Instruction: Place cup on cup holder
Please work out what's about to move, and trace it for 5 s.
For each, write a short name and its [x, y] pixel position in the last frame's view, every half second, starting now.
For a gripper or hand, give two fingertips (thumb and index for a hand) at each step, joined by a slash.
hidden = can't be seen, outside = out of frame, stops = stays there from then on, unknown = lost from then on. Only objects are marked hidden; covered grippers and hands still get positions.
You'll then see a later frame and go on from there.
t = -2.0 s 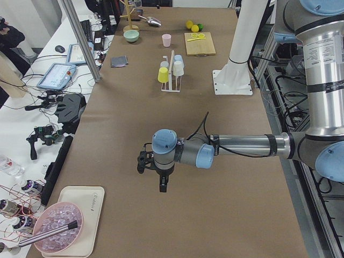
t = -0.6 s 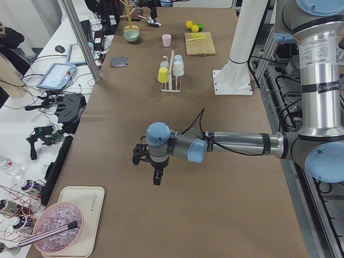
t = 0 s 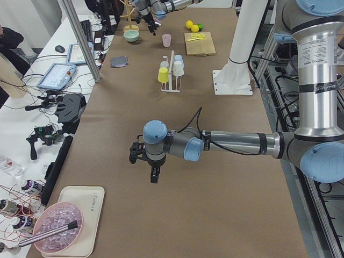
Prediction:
hand on the left: outside outside [41, 16]/[40, 19] [33, 24]/[31, 27] [23, 33]/[24, 36] [30, 30]/[29, 34] [35, 28]/[33, 31] stops
hand on the right: outside outside outside outside outside outside [87, 7]/[88, 11] [89, 9]/[89, 13] [90, 11]/[90, 15] stops
robot's left gripper: [156, 181]/[159, 163] [148, 173]/[152, 156] [136, 160]/[140, 144] [121, 135]/[125, 120] [117, 135]/[120, 122] [128, 140]/[132, 127] [142, 140]/[145, 128] [144, 138]/[147, 126] [146, 140]/[148, 128] [152, 141]/[153, 130] [160, 143]/[160, 132]
robot's right gripper: [155, 40]/[156, 35] [156, 45]/[157, 40] [157, 48]/[158, 43] [160, 48]/[160, 43] [161, 49]/[162, 44] [163, 49]/[164, 44] [165, 49]/[166, 44] [166, 50]/[167, 45] [167, 50]/[168, 46] [168, 51]/[169, 47] [164, 47]/[164, 44]

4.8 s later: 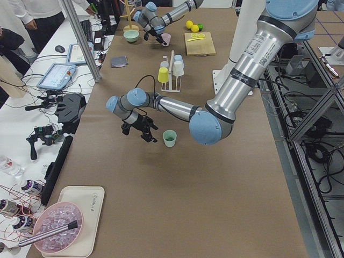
green cup: [169, 139] [170, 138] [170, 138] [168, 136] [164, 132] [159, 128] [141, 115] [122, 101] [103, 87] [111, 66] [125, 46]
pink cup: [166, 40] [159, 35] [152, 31] [148, 28] [148, 25] [147, 23] [150, 30] [153, 38] [156, 45] [160, 48] [164, 50]
hand on the left: [37, 27]/[34, 30] [37, 27]/[34, 30] [37, 27]/[34, 30] [40, 31]/[40, 34] [49, 41]/[51, 41] [57, 50]/[63, 48] stops
hand on the right: [92, 11]/[94, 15] [92, 11]/[93, 15] [91, 11]/[92, 15] [89, 12]/[90, 16] [85, 14]/[87, 17] [80, 17]/[84, 18] stops
robot's left gripper: [157, 142]/[158, 130] [163, 145]/[163, 134] [168, 148]/[168, 137] [173, 146]/[172, 137] [173, 144]/[172, 136] [159, 138]/[159, 129] [138, 134]/[138, 125] [116, 120]/[116, 111] [97, 96]/[99, 85] [100, 76]/[105, 65] [121, 49]/[128, 39]
robot's right gripper: [166, 49]/[167, 46] [159, 43]/[159, 42] [152, 39]/[151, 41] [149, 31]/[146, 37] [150, 25]/[143, 30] [151, 26]/[143, 29] [156, 35]/[147, 36] [157, 43]/[148, 43] [161, 48]/[152, 48] [165, 50]/[156, 51] [169, 52]/[160, 54]

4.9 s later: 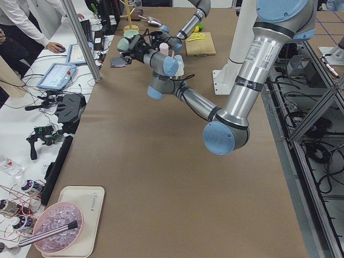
green cup: [124, 46] [138, 51] [152, 56] [164, 60] [168, 61] [171, 62] [175, 66] [178, 73] [178, 77] stops
pink cup: [164, 50] hidden hidden hidden hidden hidden [164, 59] stops
hand on the right: [81, 16]/[84, 19] [80, 14]/[83, 17] [80, 13]/[83, 15] [78, 13]/[82, 14] [75, 16]/[78, 17] [71, 19]/[74, 21] [69, 21]/[72, 24] stops
robot's left gripper: [118, 50]/[124, 40] [140, 50]/[146, 42] [152, 62]/[157, 53] [162, 63]/[167, 55] [168, 63]/[173, 55] [168, 65]/[173, 57] [168, 67]/[172, 60] [167, 69]/[172, 60] [164, 69]/[170, 59] [147, 67]/[153, 57] [115, 77]/[122, 69]
robot's right gripper: [168, 52]/[160, 53] [169, 52]/[159, 53] [168, 50]/[156, 51] [163, 42]/[151, 44] [157, 34]/[147, 41] [146, 26]/[143, 38] [141, 36]/[146, 44] [146, 41]/[152, 46] [148, 41]/[154, 44] [156, 40]/[160, 40] [162, 34]/[163, 32]

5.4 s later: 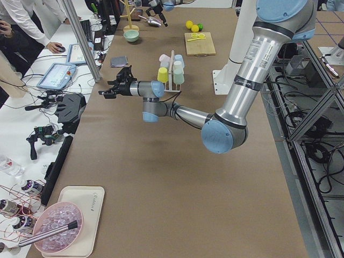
robot's left gripper: [99, 92]/[108, 83] [90, 123]/[99, 112] [96, 152]/[105, 139] [117, 178]/[126, 165] [142, 201]/[151, 185] [163, 202]/[166, 184] [166, 203]/[169, 185] [166, 205]/[169, 187] [166, 205]/[168, 186] [164, 200]/[165, 182] [161, 193]/[163, 175]
robot's right gripper: [167, 32]/[165, 30] [168, 27]/[165, 25] [168, 19]/[166, 16] [167, 13]/[168, 10] [167, 12]/[168, 9] [167, 12]/[169, 8] [167, 12]/[168, 8] [166, 12]/[167, 8] stops

